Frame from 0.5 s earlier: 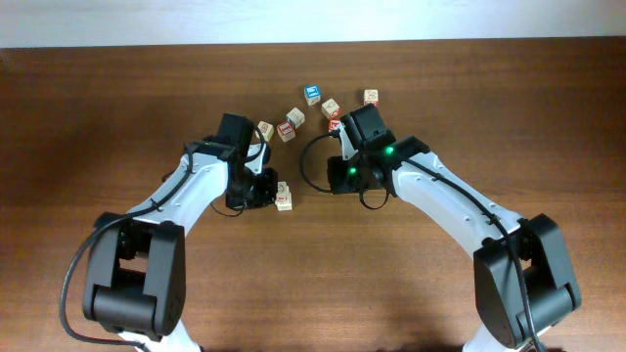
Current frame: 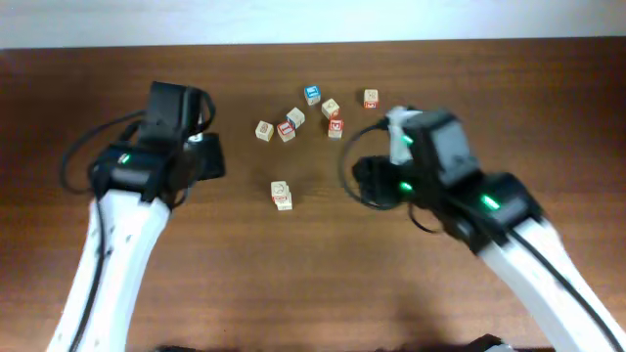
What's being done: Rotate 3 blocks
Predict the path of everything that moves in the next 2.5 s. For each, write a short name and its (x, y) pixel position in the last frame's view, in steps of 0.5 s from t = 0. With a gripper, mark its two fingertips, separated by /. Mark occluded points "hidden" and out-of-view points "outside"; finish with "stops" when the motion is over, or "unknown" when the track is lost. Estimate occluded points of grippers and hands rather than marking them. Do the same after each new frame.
robot's left gripper: (196, 157)/(216, 154) (148, 178)/(207, 167) (148, 178)/(207, 167) (148, 178)/(207, 167) (148, 204)/(206, 206) (146, 221)/(202, 221)
robot's right gripper: (353, 172)/(385, 166) (455, 237)/(514, 224) (434, 215)/(485, 208) stops

